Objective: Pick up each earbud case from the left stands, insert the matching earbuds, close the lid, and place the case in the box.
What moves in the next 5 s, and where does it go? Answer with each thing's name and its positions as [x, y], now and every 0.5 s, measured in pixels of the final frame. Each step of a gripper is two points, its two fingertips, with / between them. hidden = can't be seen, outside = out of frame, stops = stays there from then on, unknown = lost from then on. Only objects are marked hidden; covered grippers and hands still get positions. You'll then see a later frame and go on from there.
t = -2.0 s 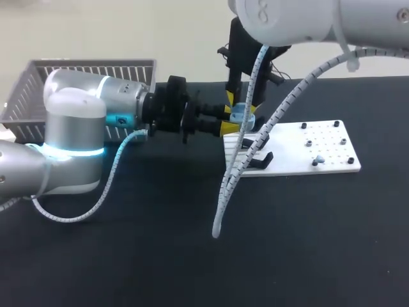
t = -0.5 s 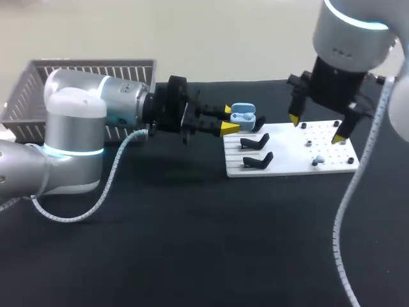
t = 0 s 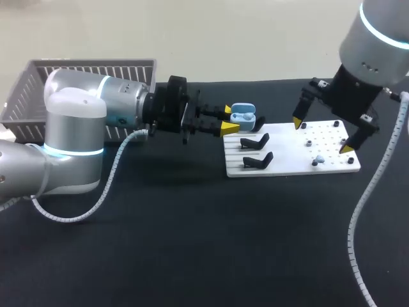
light blue earbud: [320, 159] [320, 159] [320, 159] [320, 159] [320, 159] [320, 159] [320, 159] [320, 159] [320, 159] [321, 157] [325, 149]
robot's right gripper: [301, 128]/[341, 151] [304, 134]/[345, 156] [306, 136]/[347, 155] [306, 149]/[337, 165] [314, 154]/[327, 161] [314, 154]/[330, 162] [317, 157]/[330, 163] [318, 159]/[329, 164] [317, 160]/[326, 164] [318, 158]/[325, 162] [322, 149]/[330, 151]

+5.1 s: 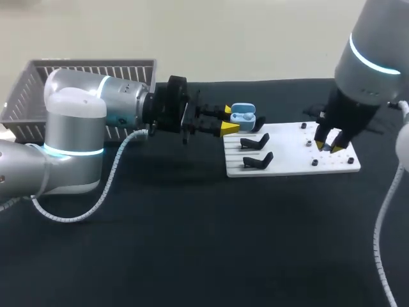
light blue earbud: [326, 148] [325, 141] [304, 128] [273, 115] [250, 112] [240, 110] stops
robot's right gripper: [323, 148]/[332, 150] [327, 147]/[336, 149] [302, 125]/[311, 125] [266, 115]/[275, 114] [245, 115]/[255, 113] [235, 111]/[244, 109] stops

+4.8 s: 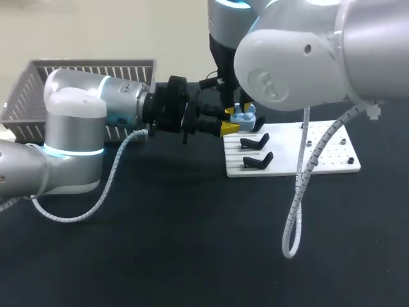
light blue earbud case: [243, 117] [243, 118] [243, 117] [243, 117] [243, 117] [243, 117] [243, 118] [241, 119] [234, 113] [226, 107] [221, 104]
robot's left gripper: [240, 118]/[239, 128] [241, 118]/[239, 129] [240, 118]/[239, 128] [240, 118]/[239, 128] [240, 118]/[239, 128] [240, 118]/[239, 128] [240, 118]/[239, 128] [240, 118]/[239, 128] [240, 118]/[239, 128] [236, 115]/[234, 125] [193, 91]/[193, 102]
robot's right gripper: [234, 112]/[243, 110] [236, 114]/[244, 112] [234, 115]/[242, 113] [222, 99]/[259, 93] [247, 70]/[290, 72] [248, 87]/[290, 87] [249, 100]/[290, 97] [250, 99]/[292, 96] [271, 82]/[316, 77] [293, 110]/[334, 100] [294, 107]/[335, 97]

